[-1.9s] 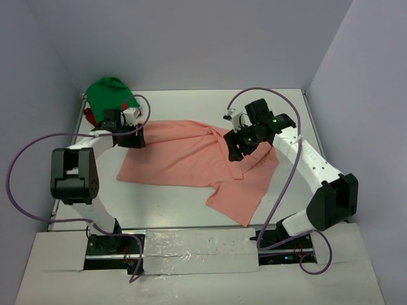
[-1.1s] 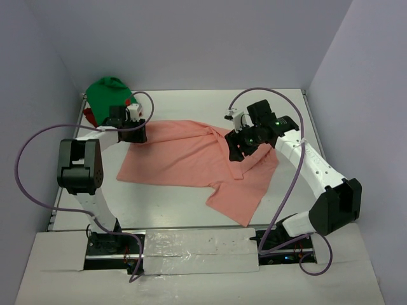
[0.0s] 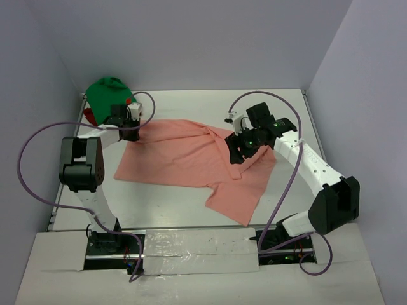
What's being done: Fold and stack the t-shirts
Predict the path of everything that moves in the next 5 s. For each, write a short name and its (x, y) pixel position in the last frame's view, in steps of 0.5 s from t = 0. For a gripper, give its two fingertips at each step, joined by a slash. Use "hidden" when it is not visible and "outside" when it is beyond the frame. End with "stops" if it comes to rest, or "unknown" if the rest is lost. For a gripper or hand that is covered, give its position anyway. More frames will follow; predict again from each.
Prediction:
robot's left gripper: (138, 137)/(138, 137) (134, 129)/(134, 129) (130, 131)/(130, 131) (129, 132)/(129, 132) (129, 135)/(129, 135) (129, 135)/(129, 135) (129, 135)/(129, 135) (129, 135)/(129, 135) (122, 134)/(122, 134) stops
robot's right gripper: (231, 162)/(239, 154) (230, 163)/(239, 156) (229, 166)/(238, 159) (225, 152)/(234, 147) (221, 137)/(230, 132) (222, 142)/(231, 138) (226, 143)/(227, 143) (230, 144)/(230, 144) (232, 129)/(232, 129) (233, 117)/(233, 117) (229, 135)/(229, 135)

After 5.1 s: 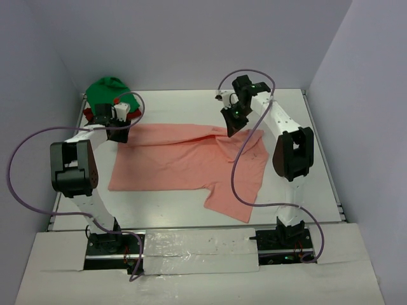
robot's left gripper: (117, 136)/(127, 139) (112, 139)/(130, 143) (110, 135)/(129, 137) (108, 129)/(128, 131) (109, 130)/(128, 132) (109, 132)/(128, 134) (108, 133)/(128, 135) (107, 131)/(127, 133) (107, 132)/(127, 134) stops
robot's right gripper: (229, 136)/(229, 136) (219, 167)/(225, 162) (228, 154)/(236, 148) (230, 153)/(238, 150) (228, 156)/(236, 154) (229, 153)/(237, 150) (230, 152)/(237, 150) (232, 153)/(235, 152) (235, 153)/(235, 153) (236, 140)/(236, 140) (224, 147)/(224, 147)

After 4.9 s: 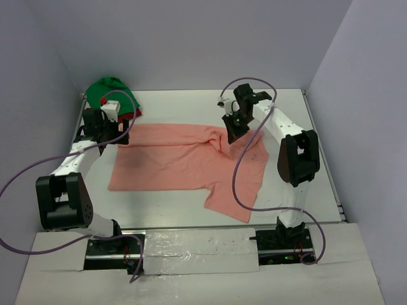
robot's left gripper: (109, 134)/(128, 136) (109, 133)/(128, 136) (111, 133)/(130, 136) (121, 143)/(133, 145) (111, 168)/(127, 174) (101, 185)/(117, 189) (103, 188)/(117, 190) (103, 179)/(117, 181) (103, 176)/(117, 178) stops
robot's right gripper: (229, 143)/(229, 143) (221, 180)/(227, 172) (223, 174)/(230, 164) (246, 135)/(260, 126) (247, 152)/(261, 143) (249, 155)/(264, 147) (248, 155)/(263, 147) (246, 157)/(261, 148) (235, 186)/(244, 170) (232, 211)/(233, 193) (224, 217)/(225, 202)

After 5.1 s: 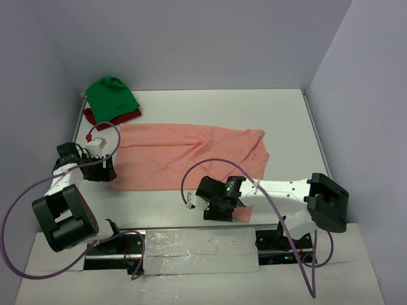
robot's left gripper: (102, 174)/(116, 175) (101, 174)/(115, 175) (100, 173)/(114, 174) (102, 179)/(116, 180) (101, 184)/(115, 185) (103, 181)/(114, 182) (110, 180)/(119, 181) (109, 186)/(118, 188) (108, 191)/(112, 191) (108, 191)/(116, 191) (108, 190)/(116, 190)
robot's right gripper: (224, 217)/(224, 203) (227, 219)/(227, 208) (229, 209)/(229, 209) (229, 207)/(229, 207) (227, 206)/(227, 206) (223, 202)/(223, 202) stops

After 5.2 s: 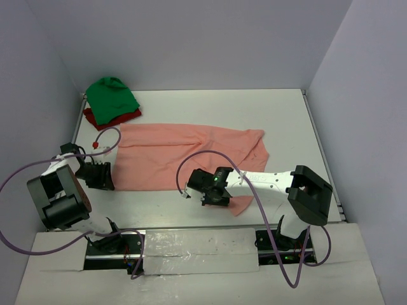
salmon pink t-shirt: (193, 164) (193, 164) (192, 160) (190, 154) (190, 148) (192, 146) stops
robot's left gripper: (108, 188)/(114, 188) (110, 186)/(111, 186) (109, 181)/(110, 181) (110, 164)/(111, 164) (117, 159)/(117, 159) (118, 149)/(118, 149) (123, 140)/(123, 140) (123, 140)/(125, 140) (122, 151)/(126, 152) (117, 162)/(121, 162) (118, 158)/(120, 158)
robot's right gripper: (225, 199)/(225, 199) (225, 199)/(225, 199) (227, 186)/(227, 186) (232, 156)/(232, 156) (235, 135)/(235, 135) (247, 128)/(247, 128) (245, 127)/(245, 127) (236, 134)/(247, 120) (236, 126)/(250, 113) (235, 126)/(251, 113) (235, 131)/(250, 118)

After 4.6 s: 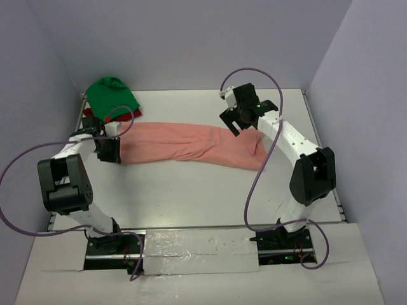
salmon pink t-shirt: (193, 145) (193, 145) (193, 145) (192, 145) (189, 146) (185, 146) (184, 146) (190, 149) (205, 157) (216, 162) (216, 162)
robot's left gripper: (117, 161)/(120, 162) (119, 158)/(121, 159) (123, 160)/(124, 160) (123, 161)/(123, 161) (113, 159)/(113, 159) (111, 158)/(111, 158) (110, 155)/(110, 155) (110, 158)/(110, 158) (118, 169)/(118, 169) (113, 169)/(115, 169) (132, 133)/(132, 133)
robot's right gripper: (236, 130)/(251, 117) (234, 131)/(250, 119) (234, 131)/(249, 118) (234, 133)/(249, 120) (230, 172)/(240, 156) (226, 174)/(236, 159) (227, 168)/(230, 164) (237, 170)/(237, 170) (263, 167)/(263, 167) (266, 172)/(271, 162) (263, 131)/(263, 131)

